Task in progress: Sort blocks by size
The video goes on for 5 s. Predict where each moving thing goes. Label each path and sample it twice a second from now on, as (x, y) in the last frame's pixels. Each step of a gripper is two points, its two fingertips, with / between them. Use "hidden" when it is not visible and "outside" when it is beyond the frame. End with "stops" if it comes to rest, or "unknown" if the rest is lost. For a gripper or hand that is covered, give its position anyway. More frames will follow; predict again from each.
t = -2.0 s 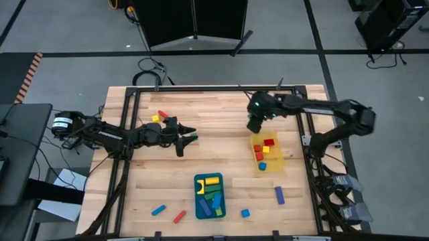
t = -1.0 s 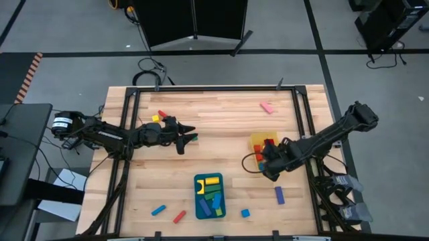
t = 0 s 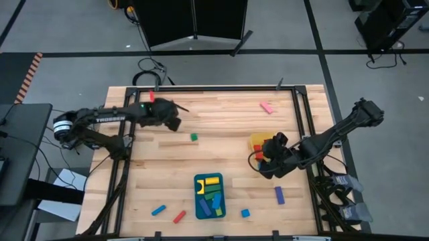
yellow cube: hidden hidden (156, 118) (156, 118) (156, 118) hidden hidden (236, 131) (258, 141) (257, 147) (258, 153)
robot's left gripper: (163, 114)/(171, 118) (155, 116)/(162, 121) (152, 113)/(157, 120) (155, 113)/(159, 120) (153, 116)/(158, 123) (154, 120)/(156, 125) (182, 119)/(185, 123) (239, 132)/(241, 137) (261, 141)/(263, 147) (260, 136)/(263, 146) (225, 122)/(226, 129)
robot's right gripper: (256, 159)/(262, 147) (253, 160)/(258, 149) (252, 161)/(257, 149) (253, 161)/(257, 149) (252, 161)/(256, 150) (250, 162)/(254, 151) (248, 162)/(250, 150) (237, 146)/(241, 132) (238, 147)/(241, 134) (240, 152)/(243, 139) (241, 142)/(246, 131)

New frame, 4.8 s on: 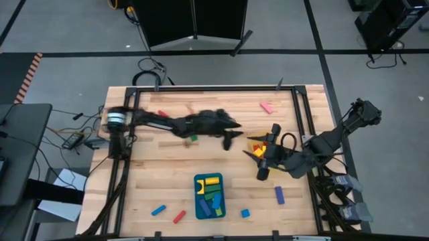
long pink block: (267, 108) (267, 108) hidden (267, 108) (267, 108) hidden hidden (213, 173) (208, 198) (208, 207) (208, 207)
robot's left gripper: (243, 127)/(245, 134) (201, 125)/(204, 131) (194, 130)/(196, 136) (194, 134)/(196, 140) (194, 135)/(196, 141) (194, 134)/(196, 141) (194, 134)/(196, 140) (192, 128)/(195, 134) (192, 126)/(195, 132) (192, 128)/(195, 133) (191, 145)/(193, 151)
robot's right gripper: (243, 151)/(247, 138) (234, 144)/(237, 134) (256, 114)/(263, 108) (261, 111)/(269, 104) (263, 111)/(271, 105) (262, 112)/(265, 110) (229, 121)/(230, 118) (215, 183)/(213, 179) (209, 192)/(205, 184) (219, 167)/(217, 156) (243, 150)/(244, 141)

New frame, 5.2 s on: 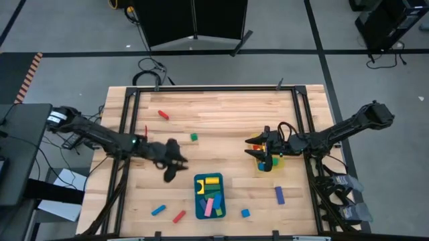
long red block: (179, 216) (179, 216) (179, 216) (179, 216) hidden hidden hidden (214, 187) stops
robot's left gripper: (189, 160)/(189, 167) (178, 178)/(178, 186) (177, 192)/(178, 200) (180, 204)/(183, 214) (178, 210)/(184, 221) (178, 211)/(180, 215) (195, 192)/(197, 195) (211, 175)/(214, 185) (208, 163)/(213, 175) (206, 176)/(210, 190) (197, 180)/(202, 193)
robot's right gripper: (244, 150)/(245, 141) (244, 148)/(245, 139) (244, 139)/(246, 129) (243, 141)/(244, 131) (243, 146)/(243, 136) (244, 148)/(243, 138) (246, 150)/(244, 141) (236, 167)/(236, 157) (241, 207)/(239, 196) (246, 219)/(242, 206) (245, 215)/(243, 208)

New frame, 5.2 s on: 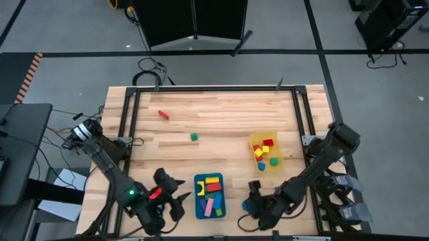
long pink block: (208, 207) (208, 207) (208, 207) (208, 207) (212, 206) (222, 204) (227, 203) stops
long red block: (214, 187) (214, 187) (214, 187) (214, 187) (217, 187) (224, 185) (229, 183) stops
blue cube: (245, 206) hidden hidden hidden hidden hidden (272, 157) stops
long purple block: (280, 195) (280, 195) (280, 195) (280, 195) hidden hidden hidden hidden hidden (255, 204) (234, 206)
teal tray: (210, 196) (210, 196) (210, 196) (210, 196) (213, 195) (222, 193) (228, 192) stops
robot's left gripper: (186, 180)/(192, 192) (168, 194)/(173, 205) (160, 201)/(165, 213) (159, 206)/(162, 216) (183, 203)/(184, 205) (211, 192)/(211, 195) (228, 186)/(228, 190) (227, 169)/(229, 184) (206, 138)/(211, 149) (194, 127)/(200, 135) (192, 129)/(194, 139)
robot's right gripper: (245, 210)/(244, 204) (268, 152)/(270, 146) (259, 159)/(267, 143) (248, 179)/(249, 163) (258, 196)/(256, 181) (260, 206)/(259, 193) (274, 204)/(277, 192) (277, 202)/(286, 193) (277, 201)/(281, 198) (263, 215)/(264, 210) (233, 209)/(236, 195)

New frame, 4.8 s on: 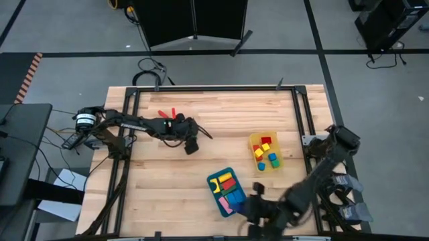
long purple block: (235, 208) (232, 204) (229, 200) (226, 197) stops
robot's left gripper: (192, 128)/(197, 137) (193, 130)/(191, 140) (196, 129)/(191, 138) (199, 129)/(193, 138) (198, 130)/(195, 140) (173, 95)/(179, 102) (164, 88)/(171, 95) stops
robot's right gripper: (239, 212)/(240, 206) (232, 212)/(235, 195) (232, 210)/(234, 196) (232, 209)/(234, 195) (221, 192)/(224, 179) (197, 152)/(204, 142) (184, 141)/(192, 134) (187, 145)/(185, 133) (196, 141)/(190, 130) stops

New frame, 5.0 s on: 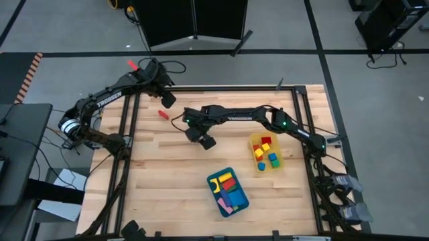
robot's right gripper: (198, 143)/(191, 133) (199, 143)/(193, 133) (200, 143)/(195, 134) (202, 142)/(198, 133) (202, 143)/(198, 134) (202, 142)/(193, 135) (203, 140)/(194, 133) (205, 141)/(198, 135) (203, 143)/(198, 139) (202, 146)/(196, 141) (200, 151)/(196, 148)

